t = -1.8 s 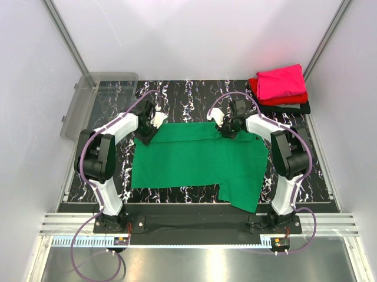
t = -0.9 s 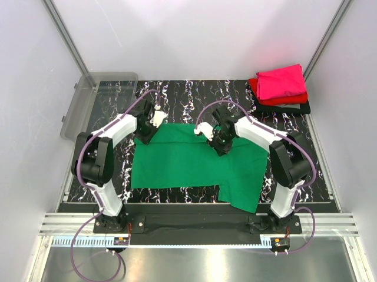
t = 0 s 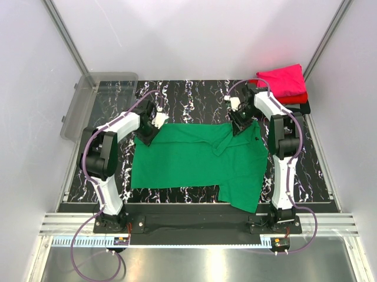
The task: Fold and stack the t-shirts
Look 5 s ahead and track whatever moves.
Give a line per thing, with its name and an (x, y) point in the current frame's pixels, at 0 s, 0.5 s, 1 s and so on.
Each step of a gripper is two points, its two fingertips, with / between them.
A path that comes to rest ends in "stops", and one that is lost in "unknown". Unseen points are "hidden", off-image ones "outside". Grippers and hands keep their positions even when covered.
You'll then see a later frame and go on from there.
robot's right gripper: (234, 135)/(237, 134) (233, 132)/(237, 130) (236, 132)/(236, 132) (241, 147)/(241, 147) (240, 157)/(241, 157) (240, 158)/(241, 158) (237, 156)/(237, 156) (237, 155)/(237, 155) (237, 160)/(249, 152) (217, 162)/(222, 154) (214, 158)/(217, 153)

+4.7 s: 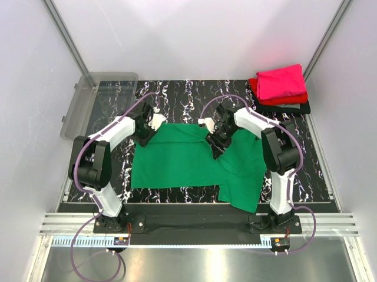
robot's right gripper: (214, 159)/(218, 154) (212, 158)/(214, 154) (212, 162)/(213, 160) (215, 160)/(216, 157) (216, 157)/(217, 155) (216, 151)/(218, 149) (216, 153)/(218, 150) (216, 157)/(219, 153) (215, 150)/(218, 144) (214, 161)/(216, 158) (221, 157)/(224, 154)

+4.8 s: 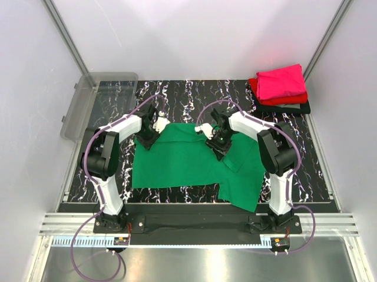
green t-shirt: (203, 160) (204, 159) (204, 159) (204, 159) (204, 159) (204, 159) (204, 159) (204, 159) (204, 153) (205, 140) (206, 136)
robot's left gripper: (147, 148)/(149, 150) (147, 148)/(149, 150) (147, 147)/(149, 149) (147, 147)/(149, 149) (147, 147)/(149, 149) (147, 147)/(150, 149) (147, 148)/(149, 150) (151, 131)/(153, 133) (150, 126)/(153, 128) (153, 109)/(156, 113) (151, 104)/(156, 110)
robot's right gripper: (219, 161)/(221, 157) (220, 152)/(223, 149) (218, 150)/(221, 147) (217, 147)/(217, 147) (216, 148)/(216, 148) (213, 155)/(213, 155) (200, 152)/(203, 149) (231, 133)/(235, 130) (240, 129)/(244, 127) (241, 112)/(246, 110) (243, 116)/(248, 113)

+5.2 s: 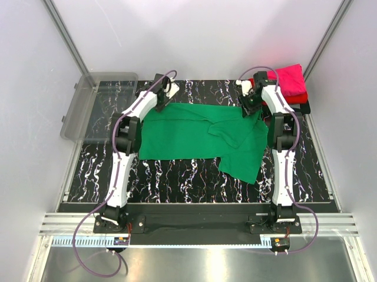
robot's left gripper: (151, 104)/(156, 110) (144, 124)/(149, 129) (144, 147)/(148, 152) (141, 152)/(145, 157) (134, 128)/(144, 137) (129, 150)/(137, 157) (127, 150)/(135, 156) (128, 151)/(135, 157) (130, 150)/(136, 157) (138, 156)/(142, 162) (139, 158)/(142, 162)
robot's right gripper: (244, 116)/(249, 114) (247, 132)/(252, 129) (250, 161)/(255, 157) (253, 170)/(257, 165) (255, 171)/(261, 151) (257, 193)/(256, 181) (255, 197)/(252, 187) (252, 191)/(252, 191) (254, 177)/(254, 177) stops

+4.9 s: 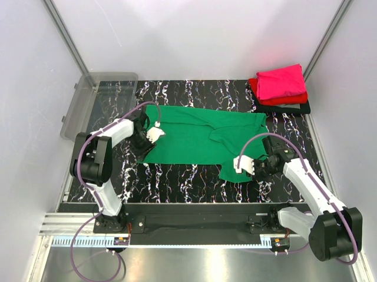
green t-shirt: (206, 140) (206, 141) (206, 139) (206, 131) (206, 128) stops
robot's left gripper: (139, 158)/(142, 162) (140, 161)/(140, 161) (141, 154)/(141, 154) (142, 135)/(142, 135) (141, 127)/(141, 127) (143, 122)/(143, 122) (141, 118)/(144, 120) (142, 113)/(145, 115) (145, 132)/(146, 133) (145, 133)/(147, 134) (143, 117)/(146, 119)
robot's right gripper: (254, 178)/(254, 178) (253, 177)/(253, 177) (251, 158)/(251, 158) (254, 125)/(254, 125) (251, 105)/(251, 105) (248, 97)/(248, 97) (245, 96)/(248, 92) (239, 107)/(243, 103) (233, 123)/(235, 120) (224, 111)/(227, 108) (223, 105)/(226, 102)

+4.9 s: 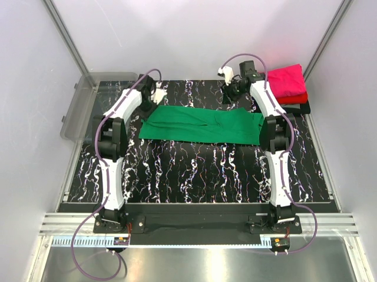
green t-shirt: (206, 126) (206, 126) (206, 126) (206, 126) (206, 126) (206, 125) (206, 125) (206, 125) (203, 129) (196, 142) (194, 144)
robot's left gripper: (143, 119)/(146, 121) (145, 120)/(146, 121) (158, 125)/(159, 126) (159, 124)/(159, 125) (160, 126)/(161, 127) (161, 118)/(163, 121) (148, 122)/(151, 127) (145, 131)/(148, 135) (146, 145)/(146, 145) (151, 177)/(151, 177) (161, 192)/(161, 192)
robot's right gripper: (223, 103)/(226, 99) (225, 109)/(229, 106) (229, 135)/(232, 132) (229, 135)/(233, 132) (230, 135)/(233, 132) (230, 135)/(234, 132) (230, 135)/(234, 131) (230, 130)/(234, 127) (232, 130)/(236, 126) (235, 131)/(240, 128) (226, 130)/(232, 128)

